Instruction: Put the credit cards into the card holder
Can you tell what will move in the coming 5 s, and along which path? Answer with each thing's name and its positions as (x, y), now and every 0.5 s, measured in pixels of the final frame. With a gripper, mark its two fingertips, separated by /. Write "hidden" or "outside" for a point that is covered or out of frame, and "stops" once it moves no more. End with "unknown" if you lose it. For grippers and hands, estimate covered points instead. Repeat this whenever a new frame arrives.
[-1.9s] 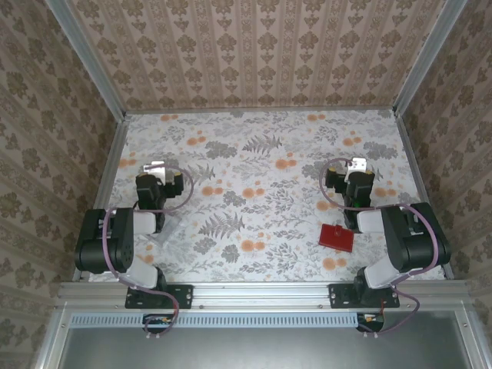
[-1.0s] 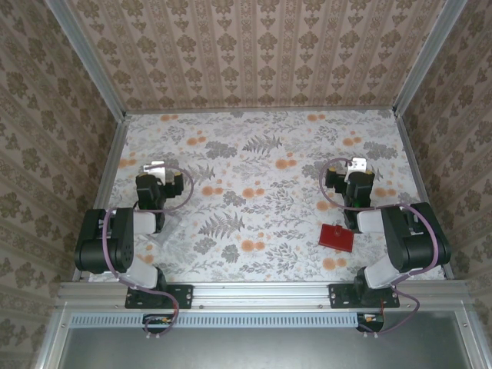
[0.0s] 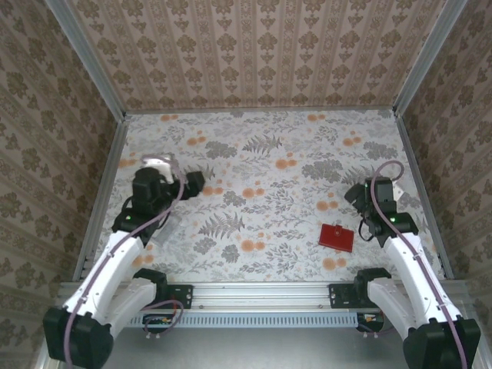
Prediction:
red card holder wallet: (336, 238) (323, 232) (307, 227) (286, 220) (273, 216) (267, 214) (261, 211) (256, 208) (250, 207) (246, 207) (249, 184)
robot's left gripper: (174, 176)/(199, 173) (214, 190)/(237, 198) (213, 196)/(237, 203) (213, 202)/(237, 207) (227, 204)/(245, 208) (227, 203)/(244, 204) (239, 213)/(247, 212) (248, 210)/(252, 210) (252, 209)/(254, 209) (252, 210)/(254, 209) (227, 180)/(235, 178)
robot's right gripper: (355, 192)/(375, 210) (323, 225)/(344, 240) (275, 213)/(294, 220) (280, 207)/(299, 211) (281, 225)/(285, 225) (274, 220)/(278, 221) (272, 219)/(277, 221) (265, 214)/(269, 216) (260, 214)/(263, 215) (258, 213)/(258, 213) (261, 186)/(261, 186)

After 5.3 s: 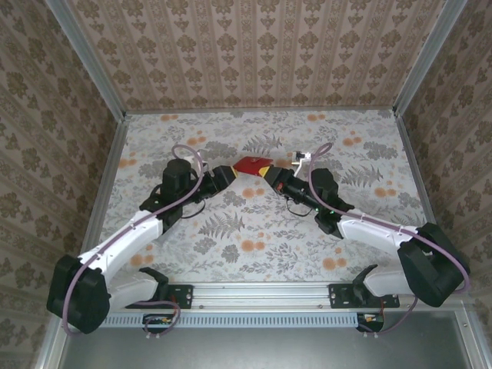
red card holder wallet: (252, 166) (244, 169) (239, 180) (235, 191) (239, 195) (245, 197) (252, 201) (268, 212) (269, 211) (269, 214) (275, 213)
robot's left gripper: (227, 179)/(236, 173) (232, 174)/(238, 165) (228, 169)/(230, 168) (230, 186)/(232, 185) (241, 189)/(242, 189) (245, 190)/(246, 190) (243, 194)/(244, 193) (247, 206)/(256, 201) (251, 206)/(261, 199) (249, 209)/(258, 204) (250, 214)/(259, 210)
robot's right gripper: (261, 171)/(261, 171) (247, 173)/(247, 173) (242, 192)/(251, 194) (248, 197)/(259, 193) (242, 202)/(254, 197) (249, 193)/(253, 192) (267, 193)/(267, 193) (275, 202)/(275, 202) (271, 199)/(271, 199) (271, 201)/(271, 201) (306, 202)/(307, 202)

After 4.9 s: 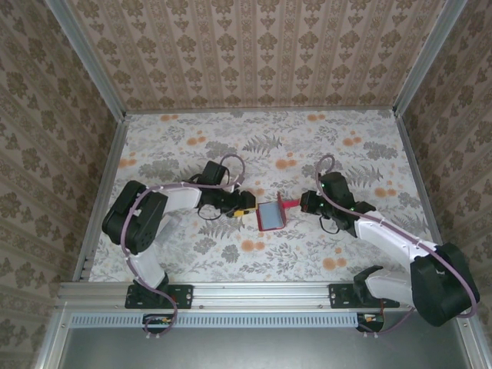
red card holder wallet: (273, 213) (284, 213) (283, 213) (283, 213) (284, 212) (285, 212) (286, 212) (284, 212) (282, 211) stops
robot's left gripper: (248, 212)/(257, 208) (253, 214)/(261, 212) (260, 212)/(263, 211) (260, 211)/(264, 209) (263, 209)/(263, 209) (265, 206)/(265, 206) (265, 208)/(265, 208) (265, 207)/(265, 207) (266, 205)/(266, 205) (261, 209)/(268, 206) (261, 212)/(265, 211)
robot's right gripper: (302, 200)/(302, 200) (319, 213)/(319, 214) (315, 212)/(316, 212) (313, 211)/(314, 211) (307, 208)/(316, 211) (284, 205)/(300, 206) (271, 216)/(287, 217) (268, 214)/(284, 216) (268, 215)/(282, 215) (267, 214)/(278, 214) (266, 215)/(275, 216)

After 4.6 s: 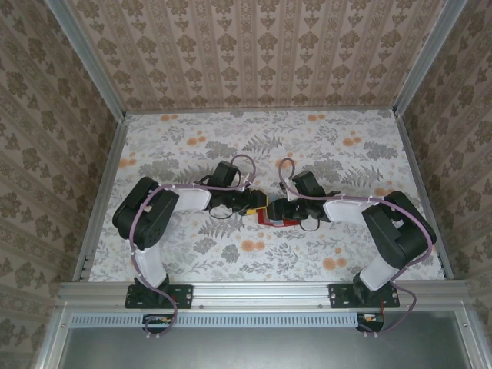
robot's left gripper: (260, 210)/(268, 206) (261, 213)/(265, 212) stops
robot's right gripper: (267, 214)/(277, 215) (266, 215)/(276, 216) (270, 214)/(282, 213) (269, 216)/(284, 210) (268, 226)/(283, 219) (275, 220)/(286, 216) (285, 210)/(302, 208) (272, 218)/(291, 212) (277, 214)/(297, 207) (294, 202)/(316, 200) (267, 218)/(287, 208)

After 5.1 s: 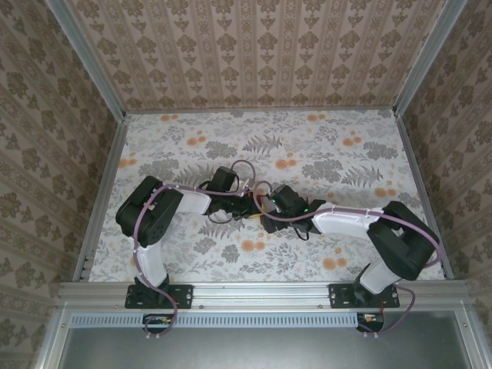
clear plastic stand with cards: (160, 227) (160, 227) (160, 227) (160, 227) (160, 227) (160, 227) (160, 227) (158, 229) (178, 229) (192, 210) (207, 190)
robot's left gripper: (264, 213)/(264, 213) (264, 213)/(264, 213) (264, 214)/(264, 214) (260, 216)/(265, 213) (241, 206)/(249, 202) (193, 213)/(211, 208) (172, 228)/(191, 226) (173, 228)/(181, 227) (192, 217)/(193, 217) (216, 182)/(223, 181) (220, 169)/(230, 166)
robot's right gripper: (267, 220)/(288, 210) (270, 216)/(290, 207) (277, 211)/(296, 203) (295, 199)/(317, 197) (276, 206)/(295, 203) (267, 204)/(285, 199) (269, 201)/(286, 195) (276, 202)/(295, 195) (281, 199)/(300, 193) (282, 207)/(301, 202) (255, 198)/(272, 195)

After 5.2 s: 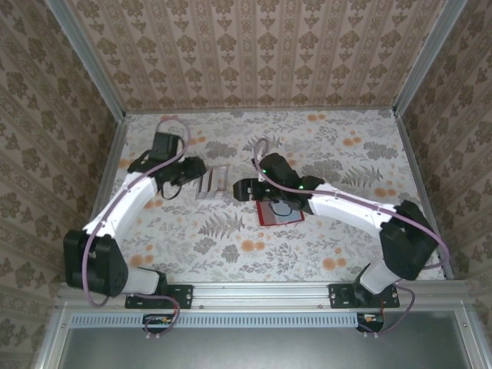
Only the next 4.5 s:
robot's left gripper: (192, 175)/(203, 170) (187, 200)/(196, 191) (204, 196)/(211, 191) (204, 193)/(212, 189) (194, 201)/(199, 197) (198, 201)/(202, 198) (203, 198)/(206, 195) stops
robot's right gripper: (236, 191)/(254, 190) (208, 175)/(227, 179) (210, 177)/(229, 180) (220, 173)/(238, 173) (217, 177)/(233, 174) (211, 180)/(227, 178) (210, 178)/(222, 180) (216, 178)/(222, 179) (219, 177)/(223, 178) (222, 175)/(222, 175)

